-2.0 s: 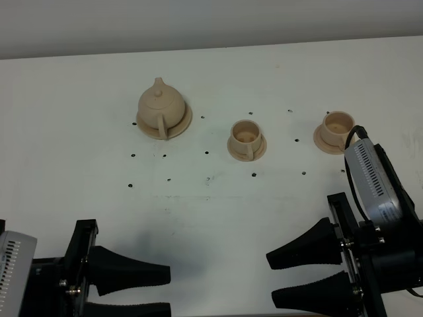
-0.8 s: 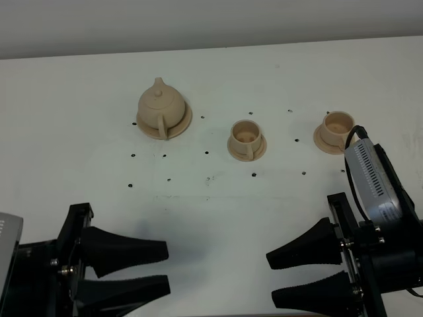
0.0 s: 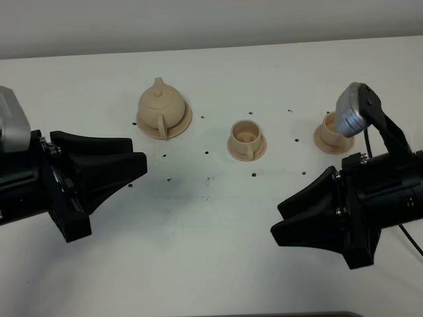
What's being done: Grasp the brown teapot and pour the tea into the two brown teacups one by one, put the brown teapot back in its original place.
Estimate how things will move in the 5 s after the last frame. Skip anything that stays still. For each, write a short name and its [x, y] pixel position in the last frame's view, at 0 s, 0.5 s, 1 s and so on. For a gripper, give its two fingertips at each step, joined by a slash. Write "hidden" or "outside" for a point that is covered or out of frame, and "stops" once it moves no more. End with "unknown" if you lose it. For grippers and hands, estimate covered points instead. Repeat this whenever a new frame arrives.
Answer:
left gripper: [132, 147]/[147, 164] [115, 147]/[131, 157] [133, 136]/[147, 143] [140, 120]/[147, 123] [137, 113]/[145, 116] [135, 109]/[148, 113] [133, 106]/[149, 111] [125, 107]/[145, 110] [125, 109]/[145, 112] [125, 118]/[146, 119] [144, 116]/[164, 114]
right gripper: [280, 211]/[274, 236] [376, 216]/[380, 225] outside outside outside outside outside outside outside outside outside

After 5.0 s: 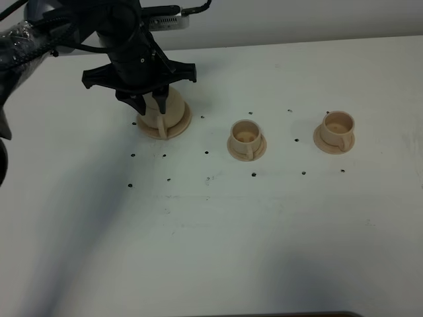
left gripper: [143, 114]/[163, 113] [154, 133]/[174, 129] [144, 131]/[169, 127] [146, 129]/[173, 124] [149, 126]/[176, 122] [149, 123]/[175, 120] [150, 127]/[176, 124] [151, 129]/[174, 126] [147, 127]/[168, 126] [151, 127]/[164, 126] [152, 127]/[163, 126]

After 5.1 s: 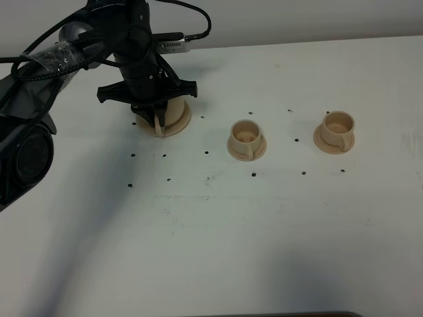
brown teapot: [162, 104] [169, 80] [211, 75] [275, 85] [298, 88] [297, 86] [296, 86] [297, 88] [295, 94] [297, 93] [301, 93]
left gripper: [153, 127]/[163, 126] [155, 102]/[165, 103] [189, 98]/[197, 100] [243, 108]/[249, 112] [262, 105]/[268, 110] [262, 95]/[266, 102] [261, 93]/[264, 100] [262, 88]/[264, 96] [263, 88]/[264, 96] [267, 83]/[268, 90] [273, 80]/[273, 88]

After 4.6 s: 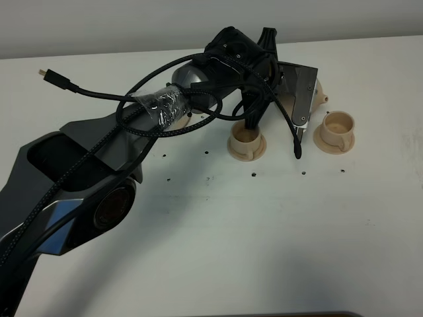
brown teapot: [297, 93] [301, 93] [305, 92] [307, 91] [308, 90] [313, 88] [318, 88] [321, 86] [323, 84] [326, 81] [328, 79]
left gripper: [268, 82]/[268, 90] [274, 79]/[274, 87] [281, 77]/[280, 85] [284, 75]/[283, 83] [287, 73]/[285, 80] [295, 69]/[293, 76] [302, 67]/[299, 74] [307, 64]/[303, 71] [312, 61]/[307, 67] [317, 58]/[311, 63] [321, 55]/[315, 60]

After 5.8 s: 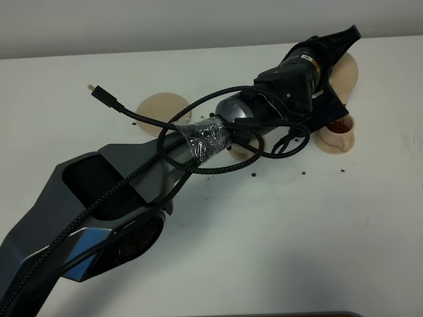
brown teapot: [333, 76] [333, 75] [334, 75] [334, 73] [335, 75] [325, 85] [319, 77] [312, 115] [308, 131] [294, 133] [242, 89]
left gripper: [327, 51]/[321, 55] [328, 50]/[322, 55] [329, 50]/[323, 54] [330, 49]/[324, 53] [331, 50]/[324, 54] [315, 61]/[310, 67] [296, 63]/[293, 70] [275, 119]/[278, 126] [271, 139]/[276, 145] [259, 146]/[264, 151] [206, 106]/[213, 111]

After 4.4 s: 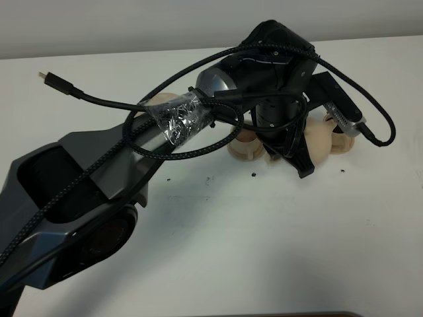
brown teapot: [305, 142] [252, 97] [213, 87] [205, 98] [203, 108] [211, 106] [208, 101] [219, 97] [229, 93] [232, 90] [235, 86]
left gripper: [269, 154]/[274, 159] [217, 114]/[223, 119] [179, 100]/[184, 105] [173, 100]/[175, 106] [173, 99]/[173, 107] [185, 92]/[183, 100] [187, 83]/[184, 91] [202, 77]/[198, 83] [216, 71]/[211, 77] [223, 67]/[217, 72] [228, 62]/[222, 67]

